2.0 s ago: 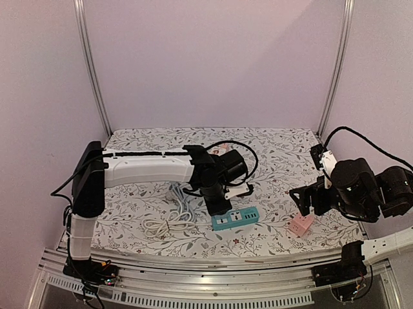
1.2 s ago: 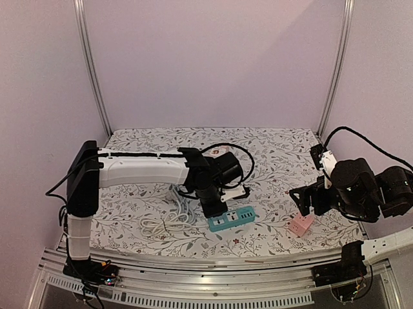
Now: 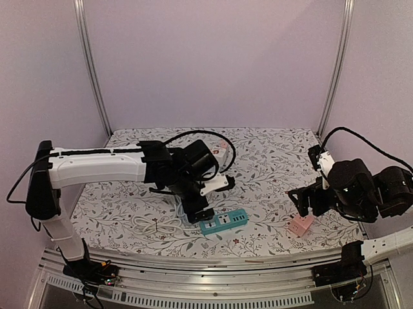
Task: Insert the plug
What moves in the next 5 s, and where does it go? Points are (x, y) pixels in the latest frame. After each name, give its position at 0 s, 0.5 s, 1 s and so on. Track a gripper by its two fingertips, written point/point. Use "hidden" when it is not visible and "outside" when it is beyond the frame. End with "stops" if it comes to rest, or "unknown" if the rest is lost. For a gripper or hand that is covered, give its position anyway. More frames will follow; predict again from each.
robot's left gripper: (201, 192)/(210, 219) (181, 167)/(198, 193) (175, 167)/(196, 190) (175, 171)/(197, 191) (178, 175)/(200, 194) (181, 179)/(203, 198) (204, 195)/(223, 218) (232, 202)/(254, 226) (216, 193)/(239, 217) (213, 192)/(236, 216) (208, 192)/(232, 215)
robot's right gripper: (289, 194)/(315, 181) (287, 195)/(314, 182) (276, 201)/(304, 187) (284, 190)/(313, 183) (305, 183)/(332, 189) (303, 193)/(329, 205) (301, 190)/(328, 198) (302, 197)/(328, 203) (297, 214)/(323, 219) (296, 214)/(316, 219) (298, 215)/(311, 219)

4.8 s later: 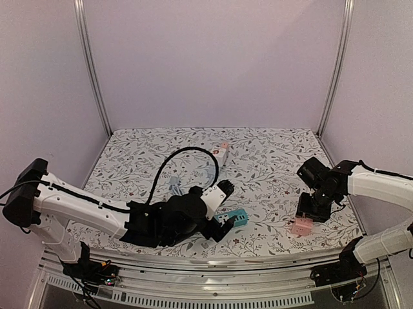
pink cube adapter: (303, 224) (295, 222) (287, 219) (281, 218) (281, 218) (281, 218) (282, 218) (283, 218) (283, 219) (278, 223) (267, 224)
robot's left gripper: (211, 193)/(235, 216) (193, 186)/(216, 210) (194, 190)/(215, 214) (204, 196)/(220, 223) (247, 200)/(255, 228) (266, 204)/(269, 228) (275, 205)/(277, 228) (276, 205)/(276, 228) (279, 213)/(278, 227) (275, 216)/(273, 229) (263, 217)/(261, 231)
robot's right gripper: (298, 215)/(312, 219) (293, 215)/(307, 219) (270, 211)/(291, 215) (273, 204)/(298, 208) (287, 180)/(311, 185) (294, 172)/(316, 176) (294, 174)/(315, 176) (291, 177)/(311, 179) (288, 179)/(309, 180) stops

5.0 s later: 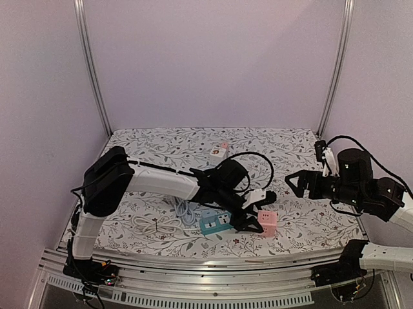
pink cube adapter: (267, 223) (258, 204) (233, 211) (216, 216) (213, 217) (215, 216) (213, 218) (210, 222) (208, 225) (206, 225) (204, 225)
robot's left gripper: (263, 216)/(261, 230) (257, 199)/(255, 213) (228, 198)/(224, 210) (216, 213)/(210, 226) (213, 212)/(207, 227) (216, 212)/(210, 226) (216, 214)/(207, 229) (214, 219)/(204, 234) (214, 222)/(204, 235) (210, 220)/(201, 234) (209, 221)/(200, 235)
robot's right gripper: (286, 179)/(307, 179) (280, 174)/(302, 175) (266, 189)/(283, 184) (245, 217)/(262, 202) (234, 224)/(252, 204) (225, 235)/(244, 213) (218, 232)/(239, 208) (210, 230)/(231, 208) (201, 228)/(220, 209) (199, 233)/(218, 214) (200, 233)/(213, 218)

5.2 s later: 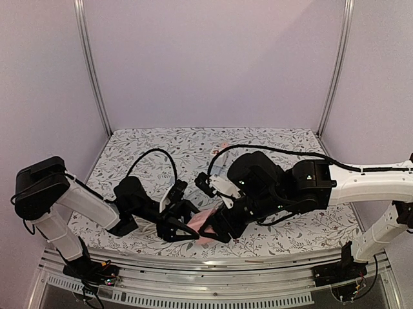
pink cube adapter: (204, 225) (205, 226) (225, 220) (238, 210) (246, 202) (252, 202) (258, 203) (261, 208) (263, 214) (266, 220) (259, 221)
teal power strip: hidden hidden (224, 221) (224, 221) (224, 221) (224, 221) (224, 221) (231, 225) (240, 230) (249, 235) (249, 235)
small light blue charger: hidden hidden (208, 216) (208, 216) (209, 216) (209, 215) (210, 215) (217, 218) (226, 223) (234, 228) (235, 228)
coiled white cord: (158, 225) (158, 225) (158, 225) (158, 225) (158, 225) (159, 225) (159, 225) (164, 229) (171, 233) (177, 237) (177, 238)
bundled light blue cable: (183, 203) (183, 203) (183, 203) (183, 203) (183, 203) (183, 203) (183, 203) hidden hidden hidden (192, 207)
robot's left gripper: (209, 222)/(199, 236) (210, 220)/(199, 237) (213, 210)/(203, 235) (209, 194)/(212, 213) (205, 192)/(212, 204) (207, 205)/(213, 216) (208, 213)/(212, 220) (217, 214)/(220, 220) (234, 225)/(236, 232) (226, 225)/(233, 244) (210, 208)/(222, 233)
robot's right gripper: (200, 234)/(213, 220) (201, 233)/(214, 219) (222, 224)/(236, 211) (244, 213)/(259, 201) (242, 203)/(257, 192) (247, 202)/(263, 193) (255, 203)/(271, 194) (261, 205)/(277, 197) (263, 210)/(278, 202) (257, 220)/(274, 213) (249, 222)/(268, 217)

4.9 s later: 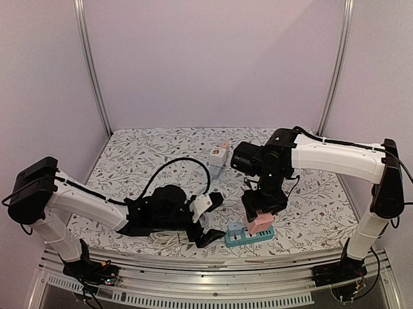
pink cube adapter: (259, 221) (257, 223) (255, 223) (254, 223) (257, 225) (256, 225) stops
robot's left gripper: (214, 209)/(225, 234) (192, 195)/(209, 218) (188, 193)/(206, 215) stops
robot's right gripper: (250, 221)/(268, 216) (248, 224)/(267, 219) (244, 223)/(263, 219) (244, 223)/(263, 219) (246, 222)/(266, 219) (248, 224)/(267, 221) (244, 226)/(263, 222) (245, 226)/(263, 223) (245, 226)/(263, 222) (244, 226)/(263, 222) (241, 226)/(263, 221)

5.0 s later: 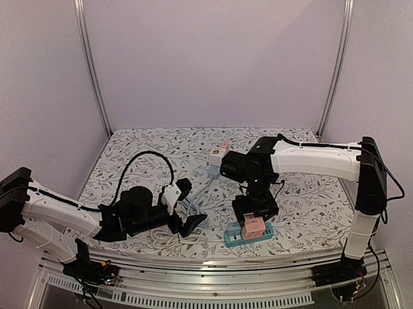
robot's left gripper: (189, 193)/(206, 215) (189, 193)/(206, 216) (189, 193)/(206, 216) (189, 193)/(206, 216) (189, 193)/(206, 216) (189, 193)/(206, 216) (188, 194)/(205, 216) (188, 194)/(205, 217) (188, 193)/(205, 215) (187, 192)/(205, 215) (181, 188)/(200, 210)
robot's right gripper: (241, 225)/(264, 221) (244, 223)/(265, 218) (253, 215)/(265, 212) (250, 221)/(259, 218) (249, 223)/(258, 221) (249, 224)/(257, 222) (249, 224)/(257, 222) (247, 223)/(258, 221) (238, 201)/(257, 195) (252, 161)/(279, 157) (273, 141)/(302, 138)

